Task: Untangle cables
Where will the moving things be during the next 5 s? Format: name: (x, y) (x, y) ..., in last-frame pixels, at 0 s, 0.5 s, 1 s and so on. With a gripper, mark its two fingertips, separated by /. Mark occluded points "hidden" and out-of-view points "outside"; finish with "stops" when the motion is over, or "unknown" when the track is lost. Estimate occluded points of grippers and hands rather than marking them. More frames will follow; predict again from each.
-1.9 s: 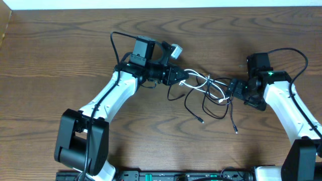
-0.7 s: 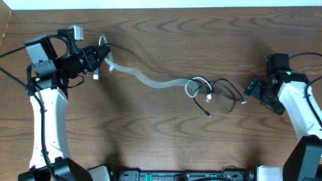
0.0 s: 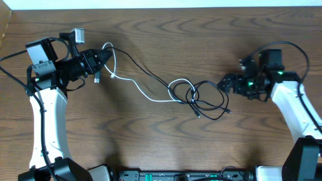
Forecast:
white cable: (147, 84) (156, 84) (161, 85) (160, 87) (160, 88) (164, 93) (164, 98) (164, 103) (165, 107) stops
black cable: (190, 94) (193, 95) (195, 96) (194, 96) (192, 97) (195, 99) (196, 97) (197, 95) (198, 95) (203, 96) (204, 97)
robot's left gripper: (111, 53)/(112, 53) (129, 55)/(129, 55) (145, 60)/(145, 60) (145, 60)/(146, 60) (145, 60)/(146, 61) (144, 69)/(148, 70) (157, 80)/(164, 86) (163, 75)/(174, 86) (169, 72)/(183, 81) (191, 74)/(196, 88) (198, 82)/(199, 83)
robot's right gripper: (218, 86)/(237, 90) (204, 85)/(224, 87) (190, 93)/(208, 92) (183, 97)/(194, 96) (193, 101)/(193, 101) (203, 101)/(203, 101) (206, 89)/(206, 89) (205, 91)/(205, 91) (209, 87)/(209, 87) stops

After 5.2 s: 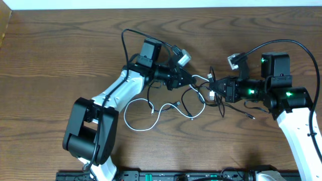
white cable: (166, 106) (165, 99) (163, 92) (164, 85) (175, 74) (184, 65) (158, 58) (149, 56) (154, 62) (157, 69) (164, 72)
black cable: (205, 98) (196, 99) (188, 99) (184, 100) (193, 101) (218, 101) (219, 98) (222, 97) stops
robot's left gripper: (196, 80)/(196, 81) (176, 61)/(176, 62) (173, 49)/(173, 50) (171, 48)/(172, 49) (169, 51)/(169, 52) (146, 38)/(147, 39) (96, 25)/(97, 26) (75, 27)/(76, 27) (78, 41)/(78, 41) (82, 54)/(84, 54) (104, 52)/(105, 52)
robot's right gripper: (211, 86)/(211, 86) (222, 87)/(234, 88) (200, 87)/(218, 82) (172, 86)/(187, 77) (185, 90)/(185, 90) (221, 90)/(238, 93) (226, 90)/(246, 95) (232, 89)/(254, 95) (236, 89)/(258, 95) (233, 87)/(255, 94) (226, 80)/(248, 83)

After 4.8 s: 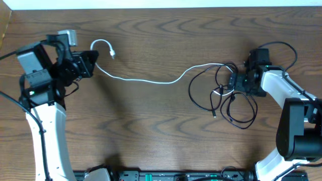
white cable: (163, 72) (166, 73) (169, 74) (170, 74) (175, 78) (182, 83) (187, 87) (189, 87) (191, 86) stops
robot's left gripper: (97, 52)/(98, 52) (106, 51)/(107, 51) (107, 51)/(108, 51) (109, 51)/(110, 51) (116, 51)/(118, 52) (113, 49)/(115, 51) (113, 50)/(116, 52) (115, 53)/(118, 55) (116, 56)/(119, 58) stops
robot's right gripper: (230, 86)/(252, 91) (219, 75)/(240, 76) (213, 74)/(231, 68) (200, 78)/(215, 65) (188, 81)/(203, 65) (179, 84)/(193, 68) (180, 88)/(198, 78) (180, 94)/(203, 93) (184, 94)/(203, 96) (181, 102)/(201, 105) (181, 100)/(203, 107)

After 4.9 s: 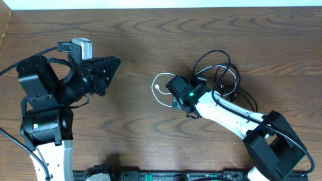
white cable: (193, 85) (193, 85) (194, 85) (195, 85) (193, 85) (201, 86) (204, 83) (199, 97) stops
robot's left gripper: (117, 59)/(119, 60) (117, 59)/(120, 61) (118, 62)/(120, 63) (118, 64)/(121, 65) (118, 66)/(122, 68) (120, 69)/(124, 71) (124, 68)/(128, 70) (140, 72)/(144, 76) (150, 73)/(154, 78) stops
robot's right gripper: (180, 100)/(203, 107) (180, 102)/(201, 110) (178, 102)/(199, 111) (189, 101)/(194, 103) (183, 91)/(183, 91) (196, 66)/(196, 66) (202, 48)/(202, 48) (194, 50)/(194, 50) (203, 58)/(203, 58) (198, 73)/(221, 67) (198, 95)/(215, 82)

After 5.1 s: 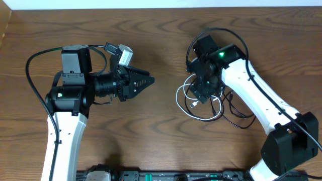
white cable: (199, 97) (199, 97) (199, 97) (199, 97) (199, 98) (199, 100) (197, 100) (201, 92) (206, 85) (197, 99) (197, 99)
robot's left gripper: (150, 74)/(154, 80) (149, 74)/(154, 79) (146, 75)/(151, 80) (146, 76)/(151, 80) (146, 77)/(151, 81) (146, 78)/(151, 82) (146, 78)/(151, 82) (146, 79)/(151, 83) (144, 81)/(153, 88) (148, 82)/(156, 86) (151, 81)/(157, 87)
robot's right gripper: (198, 98)/(214, 84) (196, 98)/(207, 85) (196, 100)/(205, 88) (200, 105)/(209, 94) (198, 103)/(207, 92) (201, 104)/(205, 100) (211, 104)/(211, 104) (214, 72)/(214, 72) (220, 41)/(220, 41) (229, 47)/(229, 47) (211, 67)/(229, 61)

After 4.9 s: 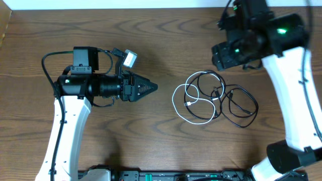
white cable: (197, 99) (197, 99) (197, 99) (197, 99) (197, 99) (192, 98) (188, 96) (186, 83) (184, 65) (184, 57) (185, 58)
black cable: (222, 99) (222, 99) (222, 99) (222, 99) (222, 99) (222, 99) (222, 100) (219, 101) (215, 98) stops
robot's left gripper: (150, 81)/(157, 87) (151, 81)/(157, 87) (151, 81)/(157, 87) (151, 81)/(157, 87) (151, 82)/(157, 87) (151, 82)/(157, 88) (151, 83)/(157, 88) (150, 83)/(157, 88) (150, 83)/(157, 88) (154, 73)/(159, 86) (187, 76)/(188, 96)
robot's right gripper: (213, 62)/(232, 57) (204, 98)/(216, 87) (196, 105)/(207, 93) (194, 108)/(205, 95) (194, 112)/(204, 101) (195, 109)/(195, 109) (182, 94)/(182, 94) (176, 62)/(176, 62) (181, 31)/(181, 31) (191, 28)/(191, 28) (185, 33)/(185, 33)

